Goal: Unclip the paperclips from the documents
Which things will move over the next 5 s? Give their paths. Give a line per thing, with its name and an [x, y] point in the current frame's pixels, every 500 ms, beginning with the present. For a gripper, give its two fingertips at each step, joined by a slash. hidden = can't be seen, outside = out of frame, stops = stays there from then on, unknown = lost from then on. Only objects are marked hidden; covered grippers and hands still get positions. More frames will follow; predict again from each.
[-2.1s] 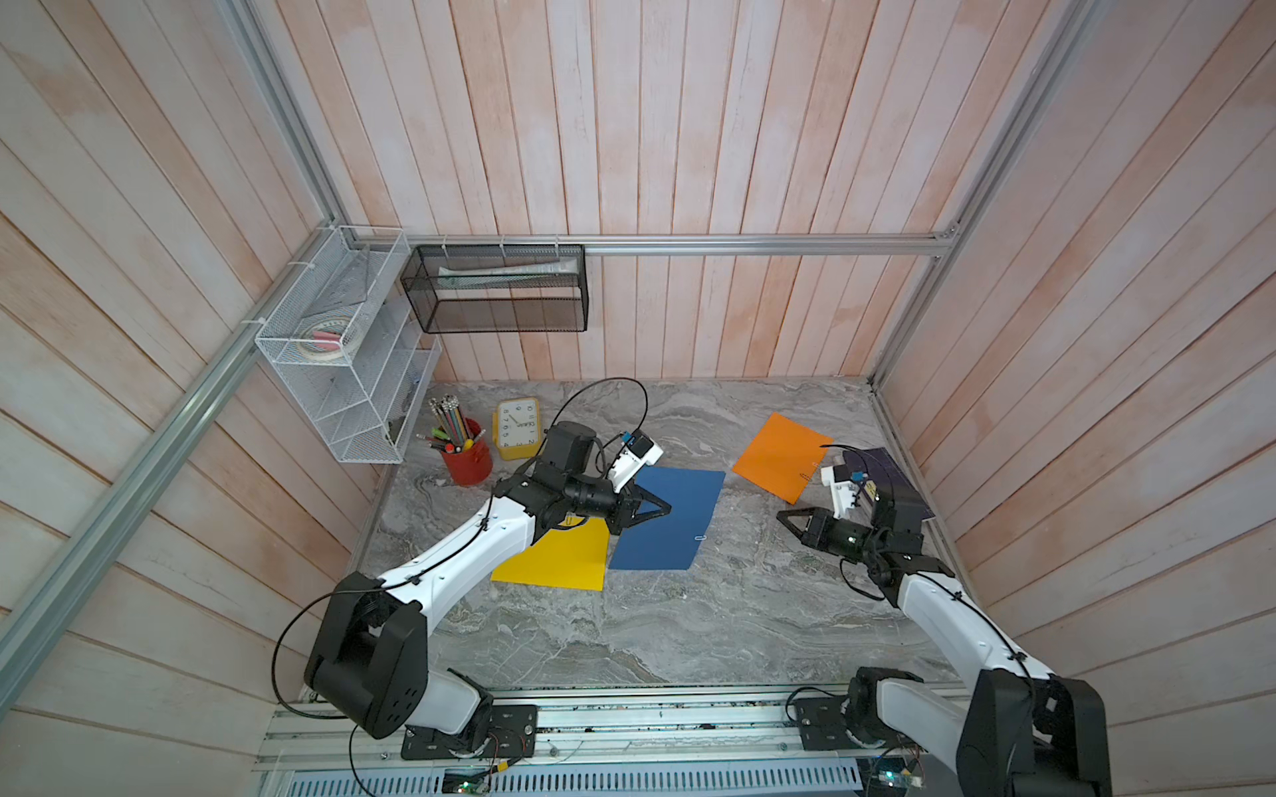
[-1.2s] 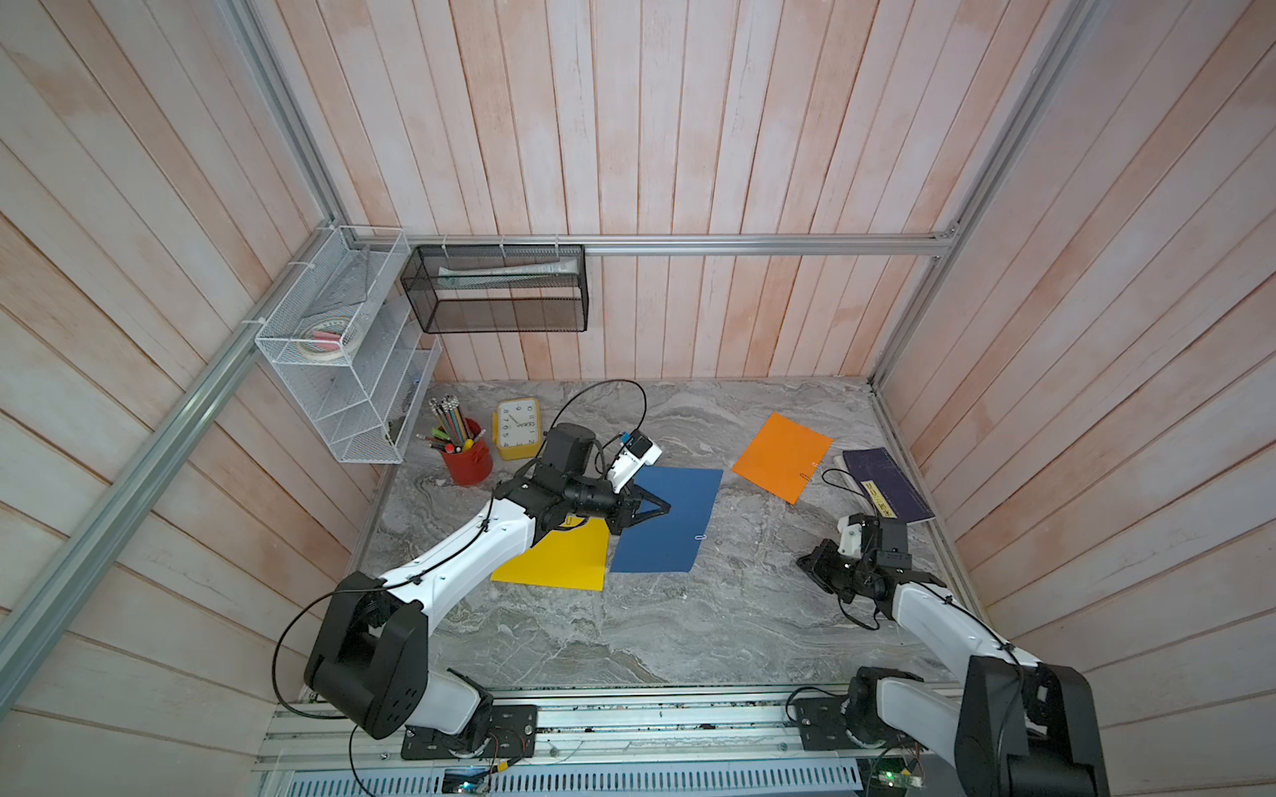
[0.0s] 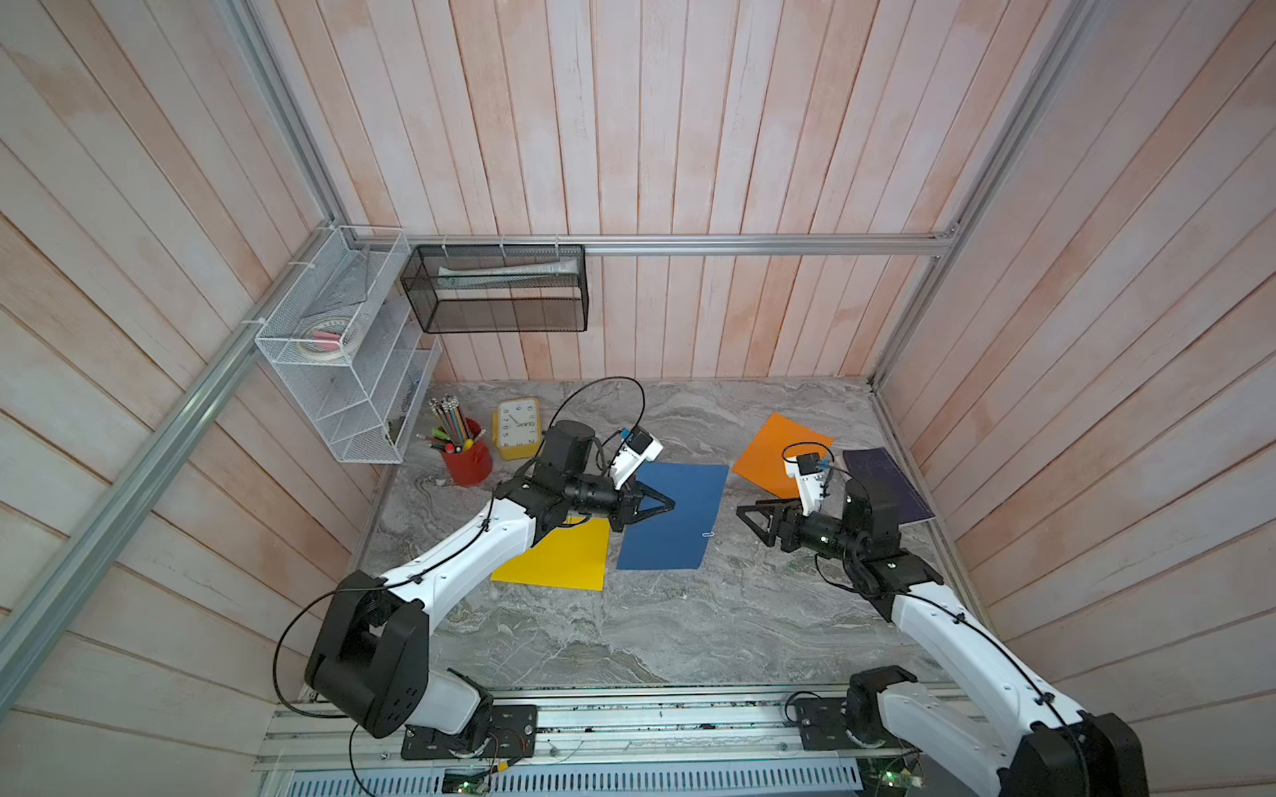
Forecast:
blue paper sheet: [674, 516] [680, 514] [686, 513] [693, 509] [699, 505] [699, 505] [692, 500] stops
robot's right gripper: [739, 509]/[756, 505] [714, 513]/[722, 498] [708, 509]/[708, 505] [719, 494]/[719, 494] [723, 493]/[723, 492] [723, 493]/[723, 493] [723, 508]/[723, 499] [722, 519]/[722, 511] stops

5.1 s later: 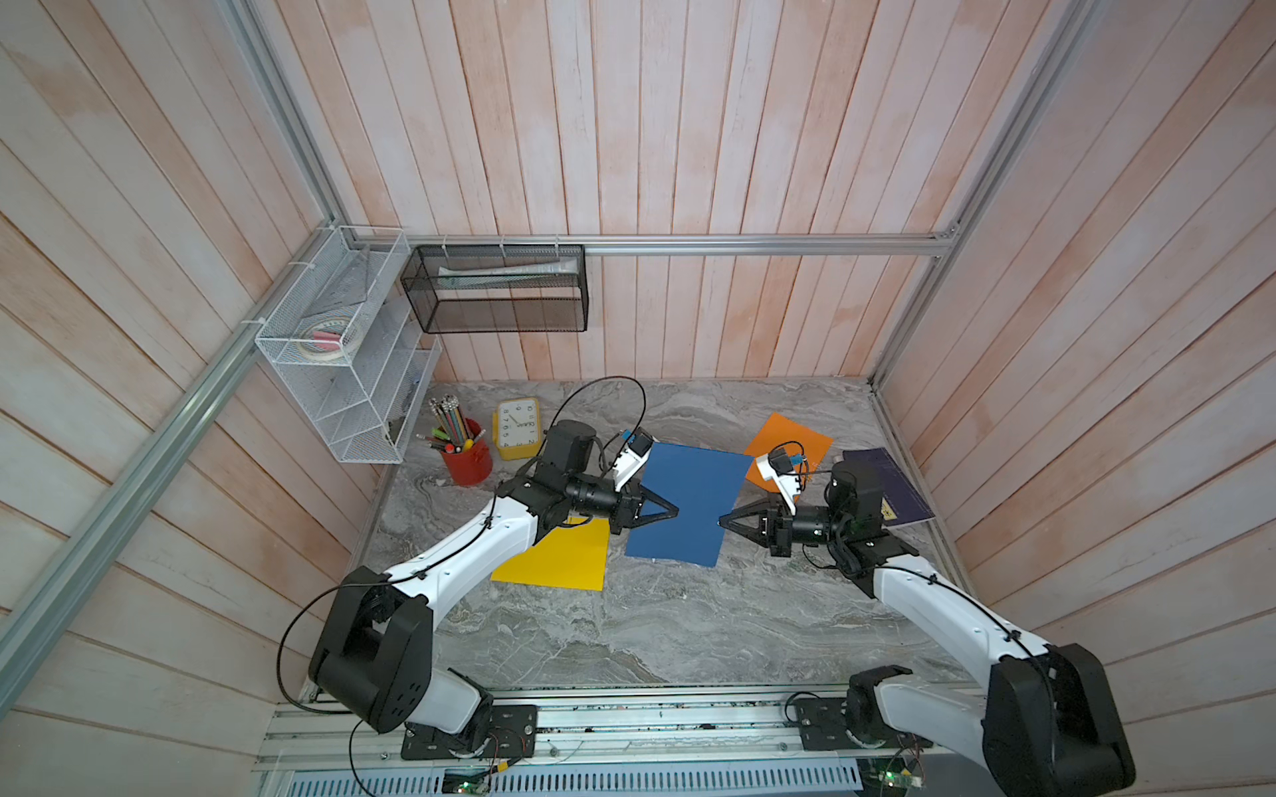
blue paper sheet: [686, 504] [685, 508] [684, 510] [683, 509] [680, 505] [680, 504] [680, 504] [680, 504] [680, 494] [681, 476] [675, 455]
robot's left gripper: [676, 512]/[676, 512] [675, 514]/[675, 515] [674, 515]/[674, 515] [673, 515]/[673, 515] [671, 512]/[671, 513] [670, 512]/[670, 512] [669, 513]/[669, 514] [669, 513]/[669, 514] [669, 513]/[669, 514] [668, 509]/[668, 509] [670, 466]/[670, 466]
robot's right gripper: [721, 520]/[721, 520] [720, 523]/[720, 522] [720, 524]/[720, 524] [720, 526]/[720, 524] [721, 526]/[721, 524] [736, 515]/[736, 515] [772, 538]/[772, 539] [802, 561]/[803, 561] [807, 570]/[813, 576] [804, 559]/[817, 570] [770, 540]/[795, 554]

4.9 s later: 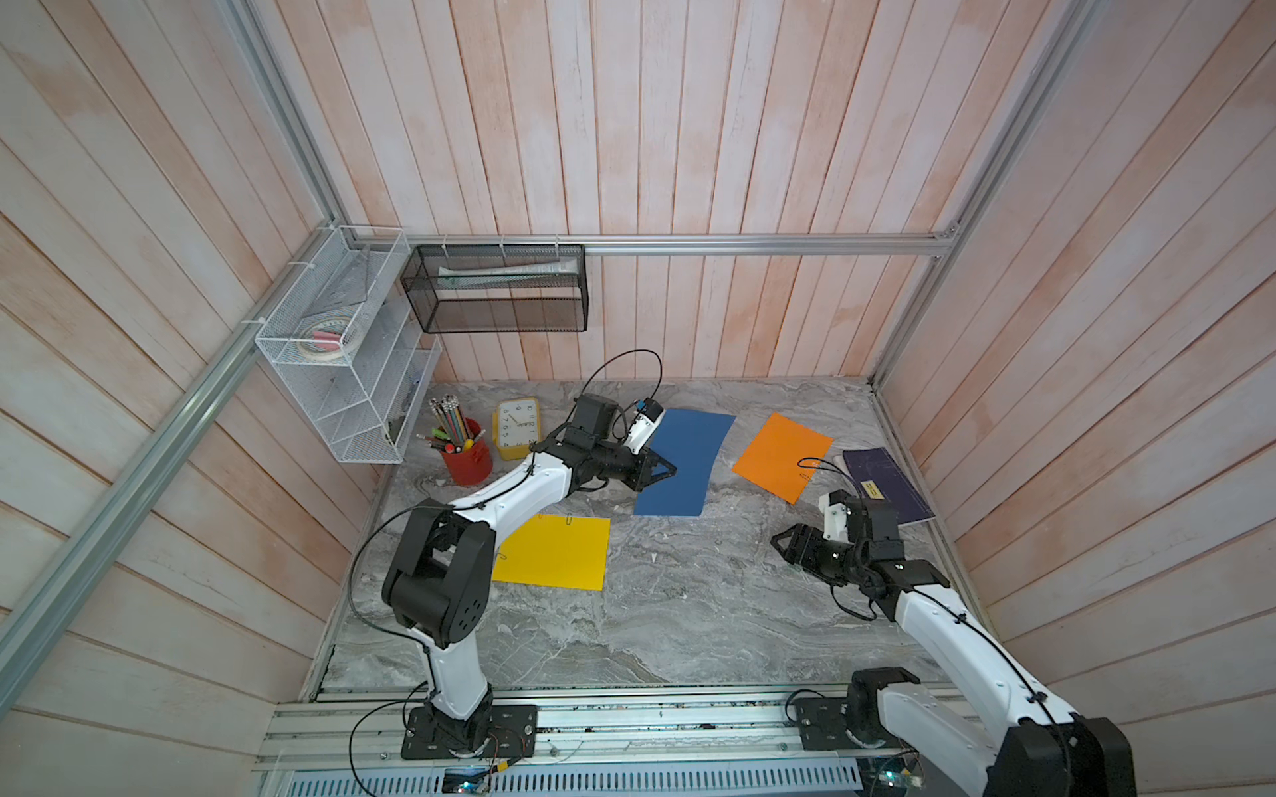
blue paper sheet: [682, 462] [649, 436] [616, 424] [612, 422] [620, 432] stops
orange paper sheet: [782, 458] [782, 458] [782, 458] [782, 458] [782, 458] [782, 458] [781, 458] [758, 475] [708, 521] [684, 579] [684, 574]
robot's left gripper: [674, 471]/[674, 471] [642, 431]/[642, 431] [605, 428]/[606, 428] [583, 428]/[601, 428] [570, 425]/[597, 425] [590, 449]/[616, 448] [600, 462]/[626, 463] [601, 465]/[626, 465] [595, 464]/[621, 465] [573, 471]/[599, 470] [607, 502]/[633, 504]
robot's right gripper: [774, 540]/[798, 554] [760, 541]/[785, 554] [756, 539]/[781, 552] [753, 540]/[778, 552] [751, 535]/[778, 548] [772, 473]/[797, 483] [768, 450]/[788, 455] [734, 468]/[753, 468] [683, 534]/[702, 527] [665, 604]/[684, 594] [707, 568]/[734, 566]

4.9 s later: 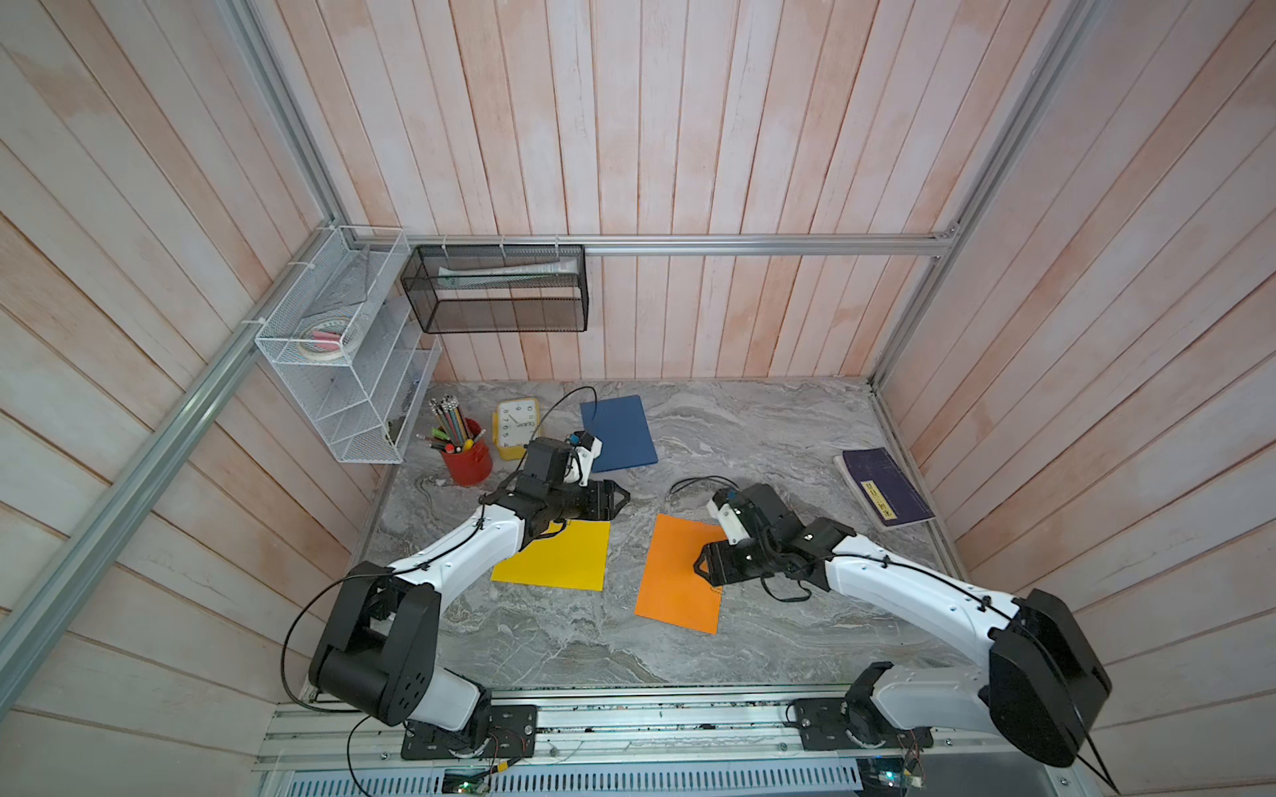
robot's left gripper: [602, 496]/[629, 497] [627, 542]/[653, 545] [629, 561]/[656, 565] [632, 566]/[660, 570] [645, 574]/[671, 579] [643, 550]/[670, 552] [637, 540]/[663, 539] [642, 539]/[668, 538] stops
robot's right gripper: [695, 569]/[722, 563] [716, 576]/[742, 580] [703, 578]/[728, 583] [692, 571]/[716, 574] [714, 556]/[739, 561] [710, 543]/[736, 546] [708, 542]/[733, 544] [704, 543]/[728, 545] [697, 543]/[720, 545] [693, 544]/[714, 546] [705, 548]/[727, 552]

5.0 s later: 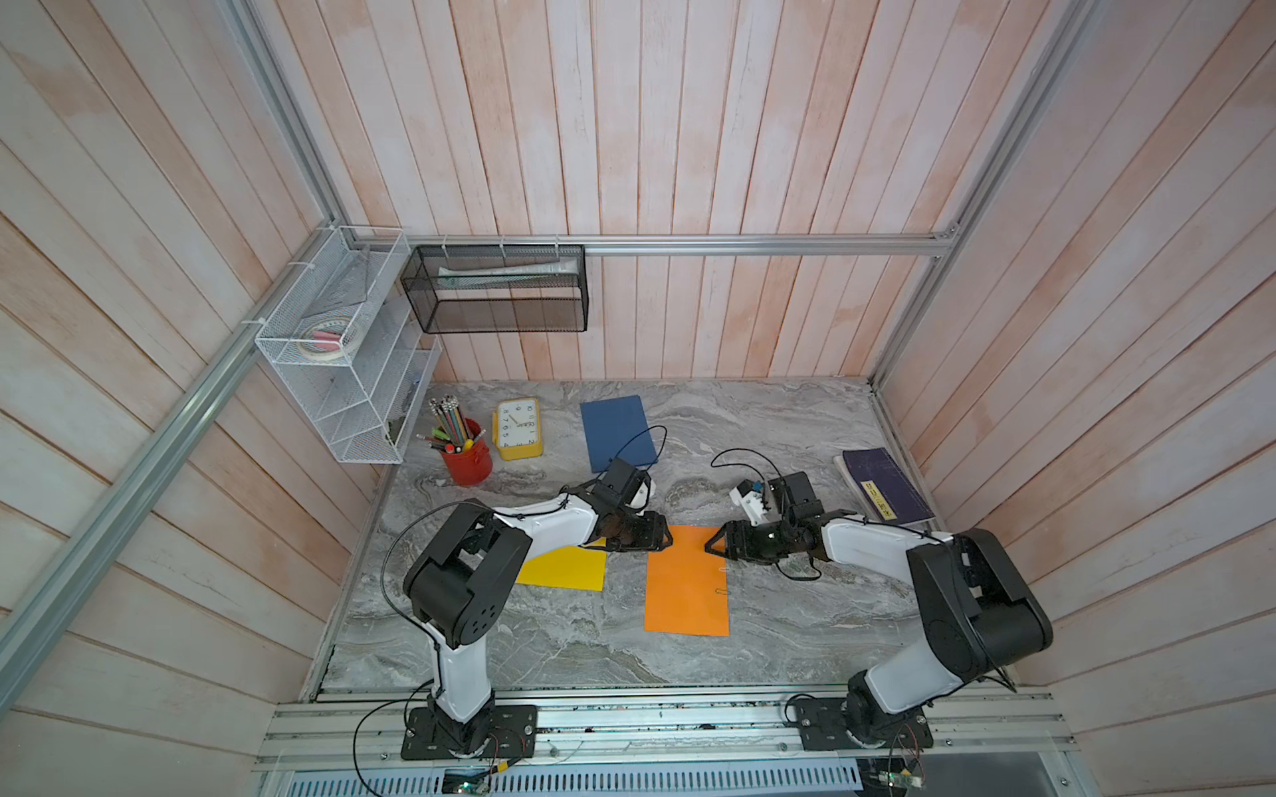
orange paper sheet: [688, 580] [687, 580] [683, 580] [679, 578] [675, 578] [672, 574] [677, 557] [685, 552] [692, 550] stops
robot's left gripper: [648, 543]/[672, 543] [645, 557]/[668, 557] [647, 560]/[669, 560] [648, 561]/[670, 561] [652, 565]/[671, 565] [657, 561]/[669, 561] [666, 543]/[676, 543] [675, 536]/[683, 536] [682, 534]/[688, 534] stops
robot's right gripper: [706, 548]/[728, 552] [706, 560]/[726, 562] [695, 558]/[712, 561] [688, 558]/[705, 561] [683, 559]/[700, 562] [695, 557]/[713, 561] [721, 539]/[739, 542] [717, 526]/[728, 524] [703, 529]/[709, 525] stops

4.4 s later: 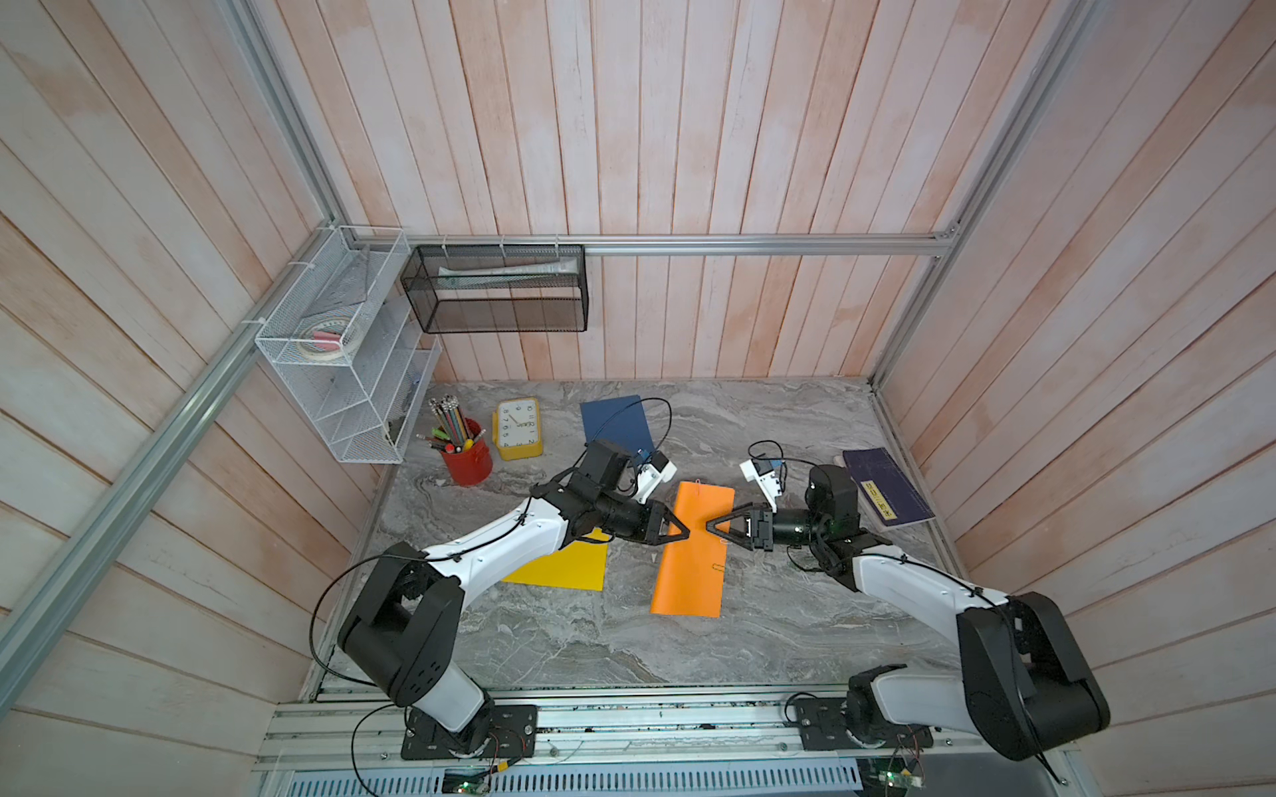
orange paper sheet: [694, 550] [697, 553] [700, 556] [702, 555] [702, 548] [699, 545] [695, 543] [688, 540] [682, 544] [664, 538] [670, 540]
robot's left gripper: [682, 534]/[688, 535] [684, 539]/[690, 540] [681, 537]/[694, 540] [666, 516]/[686, 521] [655, 512]/[675, 519] [666, 507]/[681, 516] [671, 506]/[679, 511] stops
robot's right gripper: [707, 525]/[709, 521] [709, 522]/[710, 521] [710, 526]/[710, 526] [716, 526]/[716, 526] [720, 526]/[720, 526] [719, 527]/[719, 527] [718, 520]/[718, 520] [708, 524]/[708, 524] [706, 524]/[708, 522] [722, 501]/[731, 494] [722, 490]/[731, 477]

